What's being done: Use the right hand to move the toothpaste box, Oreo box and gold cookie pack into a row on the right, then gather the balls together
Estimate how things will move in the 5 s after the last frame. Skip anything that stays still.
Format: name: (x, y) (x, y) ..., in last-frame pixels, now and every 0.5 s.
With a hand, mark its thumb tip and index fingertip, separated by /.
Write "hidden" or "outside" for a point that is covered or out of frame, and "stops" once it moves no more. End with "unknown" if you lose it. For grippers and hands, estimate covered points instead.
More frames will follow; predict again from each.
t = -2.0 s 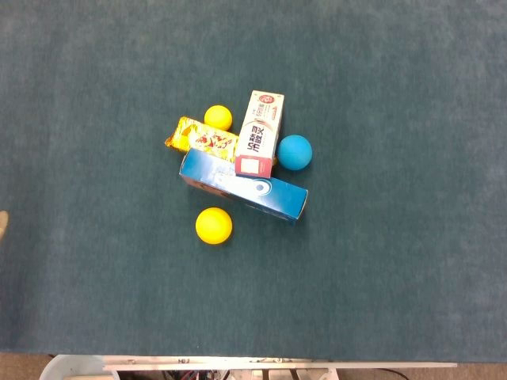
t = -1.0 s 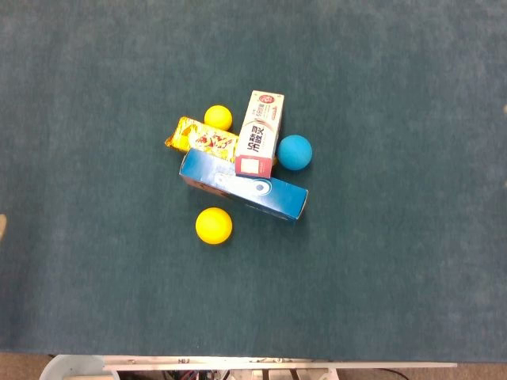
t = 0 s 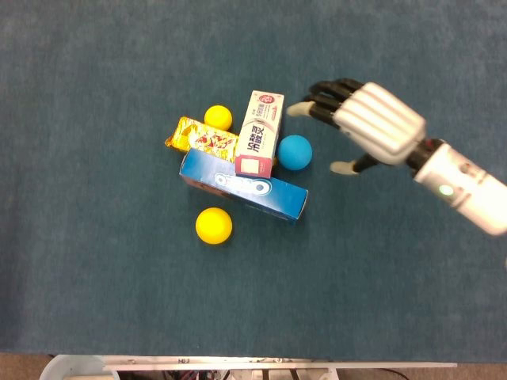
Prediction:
white and pink toothpaste box: (260, 134) (260, 134) (258, 135) (257, 137) (260, 115) (334, 117) (381, 141) (399, 142) (415, 137) (419, 138) (408, 139)
right robot hand: (333, 167)/(289, 111) (292, 155)/(243, 107) (273, 164)/(223, 124) (269, 166)/(234, 136) (278, 143)/(241, 112) (362, 146)/(322, 107) (414, 165)/(373, 132) (431, 168)/(391, 132) (440, 160)/(405, 120) (438, 154)/(403, 114) (444, 142)/(402, 88)

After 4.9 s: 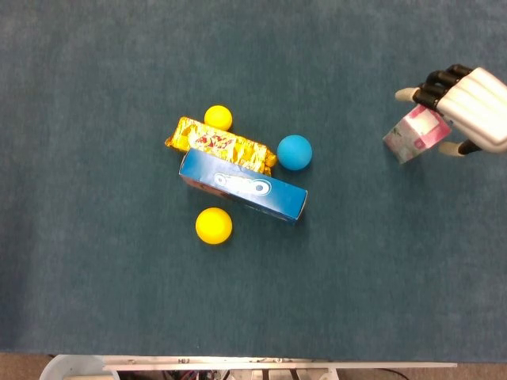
white and pink toothpaste box: (417, 133) (372, 165) (356, 173) stops
left robot hand: outside outside outside (2, 224)/(0, 155) (11, 222)/(11, 153) (13, 225)/(13, 157) (13, 229)/(11, 160) (10, 231)/(8, 163) (8, 232)/(5, 164) stops
right robot hand: (441, 147)/(397, 96) (456, 119)/(423, 55) (436, 137)/(400, 75) (398, 170)/(352, 113) (362, 193)/(312, 139) (336, 223)/(280, 183) (326, 246)/(265, 216) (329, 248)/(268, 220) (331, 235)/(272, 204) (321, 250)/(259, 223) (329, 241)/(268, 213)

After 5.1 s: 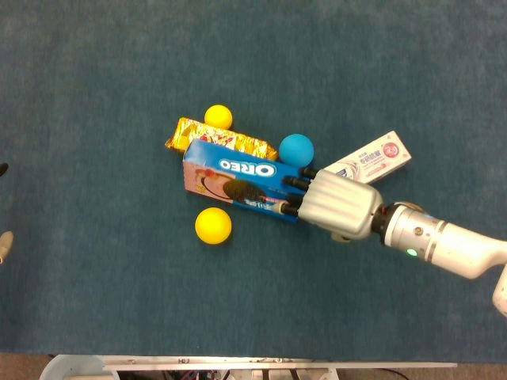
blue and pink Oreo box: (246, 180) (247, 175) (247, 176) (247, 176) (247, 176) (246, 179) (245, 181) (244, 177) (256, 160) (314, 127) (364, 93)
blue ball: (296, 151) (298, 151) (296, 151) (296, 151) (296, 151) (297, 149) (299, 146) hidden hidden hidden (301, 141)
left robot hand: (9, 234)/(6, 165) (10, 235)/(7, 167) (10, 236)/(9, 168) (9, 239)/(8, 171) (5, 242)/(3, 174) (2, 244)/(0, 176) (0, 247)/(0, 179) (0, 249)/(0, 180) (0, 248)/(0, 179) (5, 244)/(3, 177) (15, 242)/(16, 176)
right robot hand: (334, 237)/(273, 207) (339, 215)/(283, 180) (329, 204)/(281, 157) (310, 195)/(268, 140) (301, 188)/(263, 135) (291, 195)/(252, 143) (280, 190)/(255, 155) (274, 183)/(267, 164) (286, 168)/(287, 154) (344, 142)/(348, 126) (392, 110)/(398, 95)

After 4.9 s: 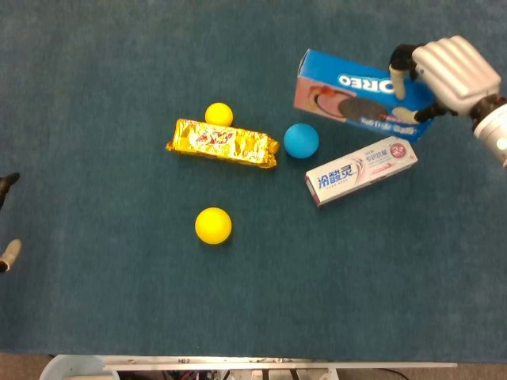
blue and pink Oreo box: (366, 95) (356, 85) (352, 88) (360, 80) (364, 76) stops
blue ball: (301, 141) (301, 141) (301, 141) (301, 141) (299, 141) (298, 141) (298, 141) (299, 143) (298, 144) (281, 142) (242, 149)
left robot hand: (17, 241)/(17, 175) (11, 245)/(11, 179) (8, 247)/(7, 181) (6, 248)/(4, 181) (5, 249)/(3, 182) (1, 253)/(0, 186) outside outside outside outside outside
right robot hand: (394, 112)/(401, 97) (381, 99)/(387, 84) (377, 96)/(368, 61) (381, 85)/(359, 30) (344, 120)/(311, 62) (327, 149)/(289, 93) (318, 158)/(285, 109) (313, 160)/(287, 121) (307, 160)/(288, 126) (291, 159)/(271, 124) (255, 167)/(229, 130)

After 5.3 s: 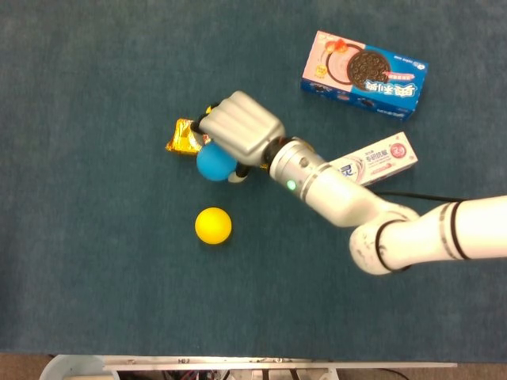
blue ball: (216, 161) (222, 174) (223, 176) (211, 175) (192, 173) (196, 173) (200, 173) stops
right robot hand: (231, 179)/(201, 142) (237, 189)/(203, 159) (239, 192)/(202, 159) (244, 188)/(200, 152) (264, 175)/(216, 130) (285, 174)/(242, 124) (282, 178)/(245, 126) (268, 177)/(234, 123) (261, 174)/(232, 123) (257, 172)/(232, 124) (254, 168)/(231, 123)

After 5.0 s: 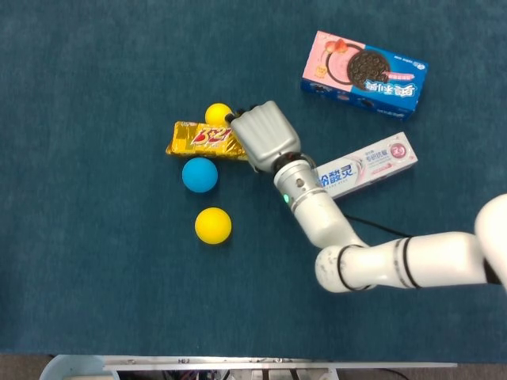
gold cookie pack: (223, 142) (253, 134) (273, 150) (273, 150) (273, 150) (273, 150) (274, 150) (284, 143) (314, 125) (360, 120) (368, 121)
small yellow ball: (219, 116) (223, 108) (226, 103) (224, 106) (221, 111) (218, 115) stops
right robot hand: (254, 168)/(231, 123) (269, 138)/(263, 121) (337, 127)/(330, 116) (313, 166)/(284, 119) (293, 176)/(262, 129) (286, 175)/(257, 131) (281, 171)/(257, 133) (290, 155)/(272, 124) (322, 139)/(305, 105) (368, 131)/(350, 93) (372, 128)/(349, 78)

